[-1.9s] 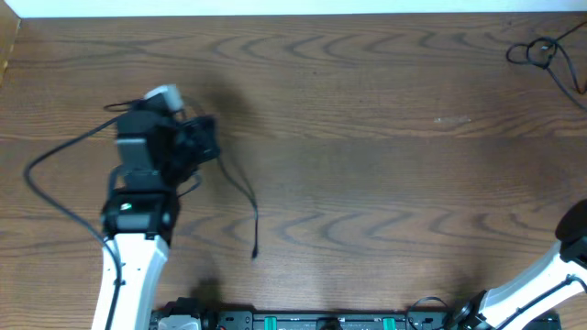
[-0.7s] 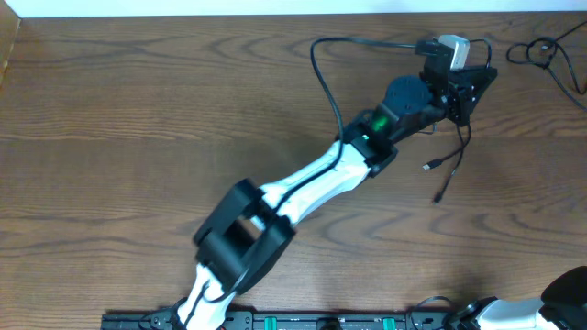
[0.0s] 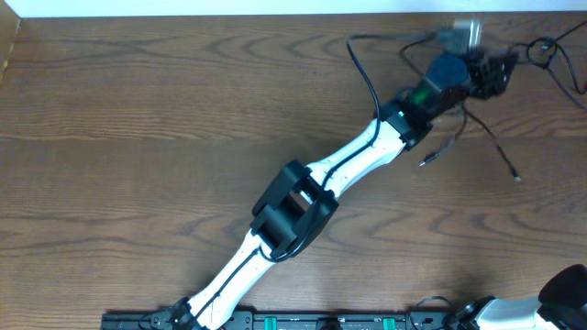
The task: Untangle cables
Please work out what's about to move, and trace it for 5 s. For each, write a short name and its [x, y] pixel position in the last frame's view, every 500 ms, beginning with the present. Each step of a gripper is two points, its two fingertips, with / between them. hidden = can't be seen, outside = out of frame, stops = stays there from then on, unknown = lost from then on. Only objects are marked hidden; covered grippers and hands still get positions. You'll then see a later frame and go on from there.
black USB cable: [458, 99] [456, 108] [453, 117] [452, 123] stops
robot's left gripper: [478, 57]/[513, 60] [386, 140]/[424, 154] [309, 75]/[368, 93] [57, 113]/[137, 90] [54, 166]/[112, 127] [105, 167]/[154, 136] [8, 162]/[51, 114] outside/[6, 129] outside outside [32, 252]/[73, 218]
robot's right gripper: outside outside outside outside [568, 76]/outside [536, 190]/outside [517, 316]/outside [533, 274]/outside [538, 55]/[538, 55] [401, 92]/[401, 92] [368, 117]/[368, 117]

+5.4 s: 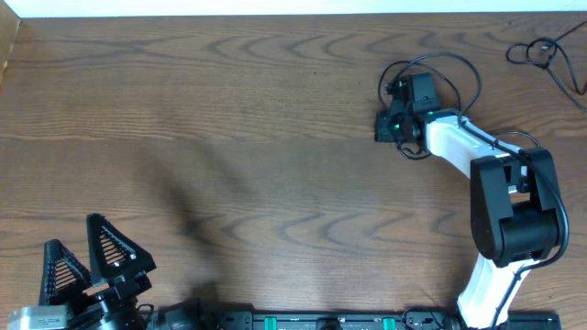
black USB cable: [452, 123] [473, 118] [494, 114] [515, 109] stops
robot's left gripper: [55, 235]/[97, 211] [62, 231]/[98, 209] [101, 203]/[135, 179] [133, 194]/[172, 176] [145, 192]/[185, 178] [148, 196]/[187, 182] [161, 192]/[200, 182] [192, 186]/[233, 187] [189, 183]/[235, 191] stops
robot's right gripper: [382, 126]/[382, 126] [462, 123]/[462, 123] [489, 109]/[489, 109] [530, 19]/[531, 19] outside [584, 108]/outside outside [579, 299]/[585, 299] outside outside outside

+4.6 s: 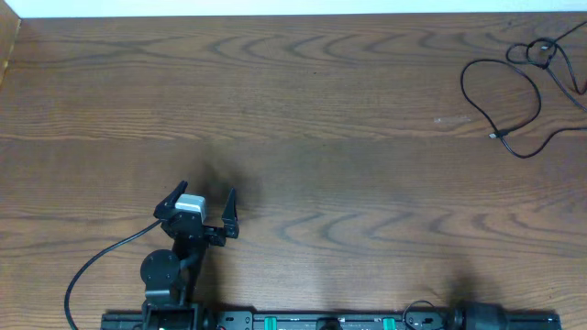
robot's right gripper: outside outside outside [474, 287]/[572, 271] [468, 281]/[561, 262] [437, 216]/[505, 189] [416, 198]/[468, 172] [427, 188]/[481, 170] [451, 182]/[507, 180] [458, 183]/[512, 185] [459, 182]/[513, 186]

